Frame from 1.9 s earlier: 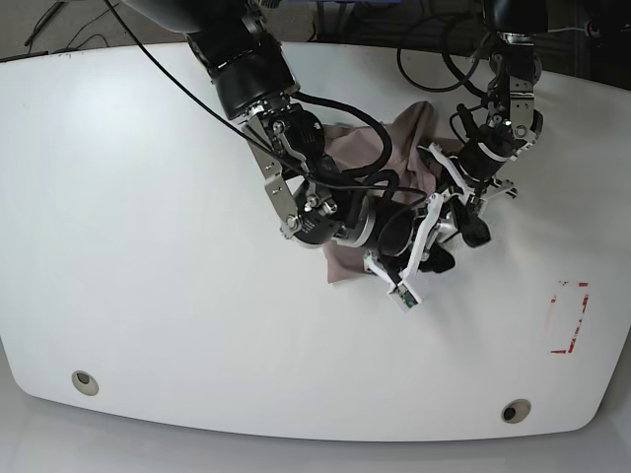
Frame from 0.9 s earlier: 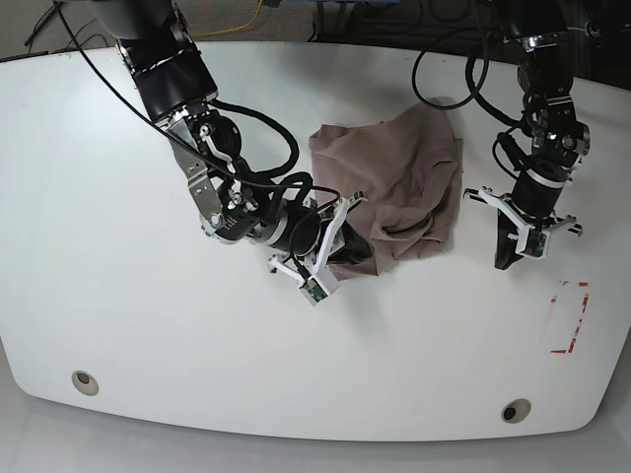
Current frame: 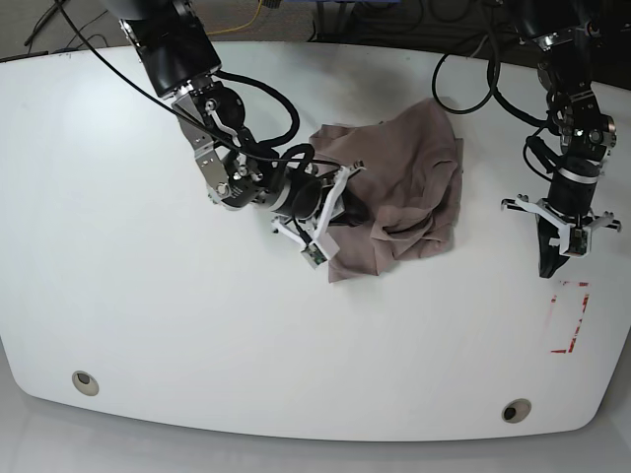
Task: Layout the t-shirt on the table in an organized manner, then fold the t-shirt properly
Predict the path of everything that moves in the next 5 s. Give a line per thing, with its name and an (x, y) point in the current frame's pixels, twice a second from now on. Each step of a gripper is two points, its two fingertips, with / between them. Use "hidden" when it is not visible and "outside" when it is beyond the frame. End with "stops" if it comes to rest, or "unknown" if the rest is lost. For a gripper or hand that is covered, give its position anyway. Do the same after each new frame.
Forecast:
mauve t-shirt: (389, 191) (390, 193) (390, 194) (390, 194) (390, 194) (389, 193) (390, 180) (390, 161) (389, 154) stops
robot's left gripper: (545, 277)/(544, 277) (553, 276)/(553, 276) (540, 271)/(540, 271) (432, 231)/(431, 231) (394, 191)/(394, 191) (395, 176)/(394, 175) (425, 184)/(425, 184) (465, 197)/(465, 197) (487, 230)/(486, 230) (439, 194)/(439, 194) (424, 153)/(423, 152)
robot's right gripper: (369, 222)/(368, 222) (411, 252)/(410, 253) (423, 279)/(423, 279) (363, 298)/(362, 298) (346, 294)/(345, 294) (354, 268)/(354, 268) (341, 243)/(340, 243) (325, 206)/(324, 206) (319, 202)/(319, 202) (320, 235)/(320, 235) (328, 230)/(327, 230)

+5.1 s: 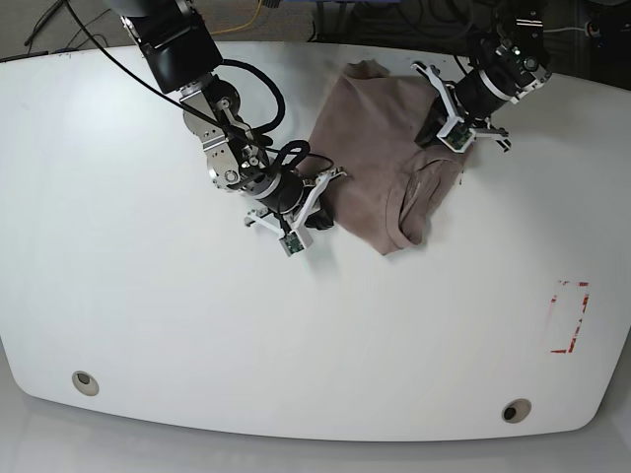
mauve t-shirt: (387, 154) (387, 163) (387, 171) (392, 180) (396, 181) (399, 181) (400, 182) (405, 192) stops
robot's left gripper: (422, 148)/(422, 148) (429, 154)/(428, 153) (428, 187)/(428, 187) (437, 221)/(436, 221) (445, 247)/(445, 247) (419, 181)/(419, 180) (417, 162)/(417, 162) (436, 188)/(436, 188) (441, 192)/(440, 192) (422, 219)/(421, 218) (380, 208)/(380, 208)
robot's right gripper: (329, 228)/(329, 229) (325, 217)/(325, 217) (326, 184)/(326, 185) (328, 168)/(327, 168) (318, 213)/(318, 213) (332, 246)/(332, 246) (341, 235)/(341, 235) (331, 219)/(331, 219) (331, 216)/(330, 216) (334, 234)/(334, 234) (321, 234)/(320, 234)

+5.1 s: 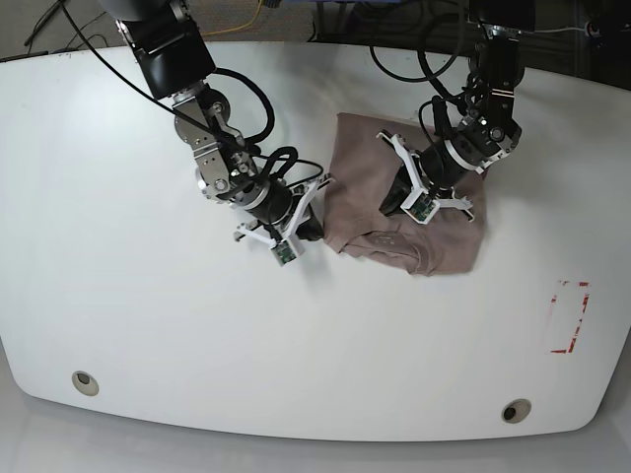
mauve t-shirt: (405, 194) (405, 194) (405, 194) (407, 196) (437, 190) (502, 176) (527, 177) (527, 177) (527, 177) (550, 179) (571, 177)
robot's left gripper: (385, 215)/(384, 214) (394, 225)/(393, 225) (405, 222)/(405, 221) (412, 221)/(412, 221) (452, 215)/(452, 215) (512, 206)/(512, 206) (544, 215)/(544, 214) (508, 236)/(508, 236) (484, 217)/(484, 217) (496, 199)/(495, 199) (548, 197)/(548, 197)
robot's right gripper: (314, 241)/(313, 241) (240, 264)/(239, 264) (232, 254)/(232, 254) (233, 249)/(233, 249) (234, 248)/(234, 248) (238, 247)/(238, 247) stops

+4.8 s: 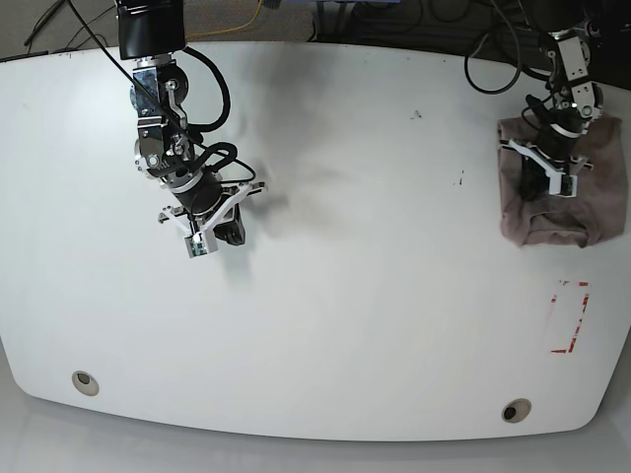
mauve t-shirt: (563, 180) (583, 172) (595, 167) stops
robot's left gripper: (527, 200)/(527, 200) (566, 185)/(566, 185) (582, 197)/(582, 197) (551, 228)/(550, 228) (501, 246)/(501, 246) (468, 217)/(468, 217) (462, 137)/(462, 137) (470, 76)/(470, 76) (467, 31)/(467, 31) outside outside
robot's right gripper: (240, 245)/(240, 245) (241, 245)/(240, 245) (247, 246)/(247, 246) (246, 257)/(246, 257) (209, 252)/(209, 252) (167, 209)/(167, 209) (163, 146)/(163, 146) (182, 67)/(181, 67) (187, 9)/(187, 9) outside outside

